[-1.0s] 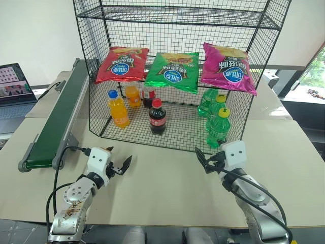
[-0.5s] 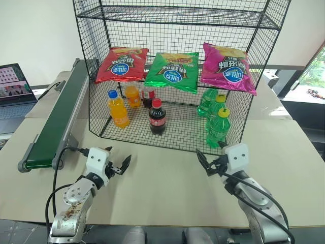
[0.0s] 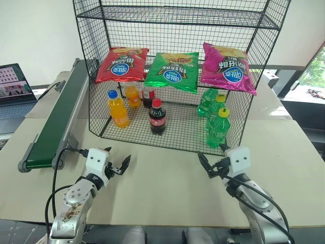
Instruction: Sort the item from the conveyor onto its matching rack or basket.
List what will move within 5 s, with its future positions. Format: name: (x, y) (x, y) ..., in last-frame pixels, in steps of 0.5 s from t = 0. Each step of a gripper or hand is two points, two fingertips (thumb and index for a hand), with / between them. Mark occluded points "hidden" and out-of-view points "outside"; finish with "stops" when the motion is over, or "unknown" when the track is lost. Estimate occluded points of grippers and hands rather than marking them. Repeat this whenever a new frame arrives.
cola bottle with red cap: (157, 117) (103, 91) (48, 64) (66, 48) (74, 51) (69, 60) (63, 70) (56, 82) (45, 100) (32, 120) (21, 139)
left gripper: (111, 147)/(131, 155) (112, 147)/(131, 155) (113, 147)/(132, 155) (113, 147)/(132, 155) (108, 145)/(128, 152) (64, 136)/(90, 137) (13, 136)/(43, 128) (13, 134)/(41, 127) (14, 134)/(43, 127) (8, 134)/(37, 128) (11, 134)/(30, 126)
right gripper: (198, 151)/(219, 144) (197, 151)/(219, 144) (197, 151)/(218, 144) (195, 150)/(216, 143) (193, 149)/(214, 141) (169, 141)/(184, 126) (132, 135)/(140, 110) (129, 132)/(137, 106) (127, 132)/(135, 105) (124, 134)/(132, 105) (123, 133)/(131, 104)
human hand: outside outside (24, 41)/(28, 41) (63, 38)/(69, 38) (75, 43)/(83, 42) (45, 54)/(55, 51) outside outside outside outside outside

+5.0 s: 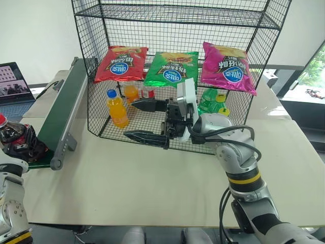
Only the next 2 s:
cola bottle with red cap: (21, 139) (97, 131) (146, 113) (145, 117) (146, 117)
left gripper: (11, 134)/(30, 126) (91, 128)/(113, 126) (139, 108)/(157, 110) (135, 113)/(157, 117) (112, 140)/(133, 144)
right gripper: (123, 133)/(131, 104) (154, 140)/(167, 120) (169, 128)/(189, 117) (173, 126)/(194, 116) (179, 140)/(199, 130)

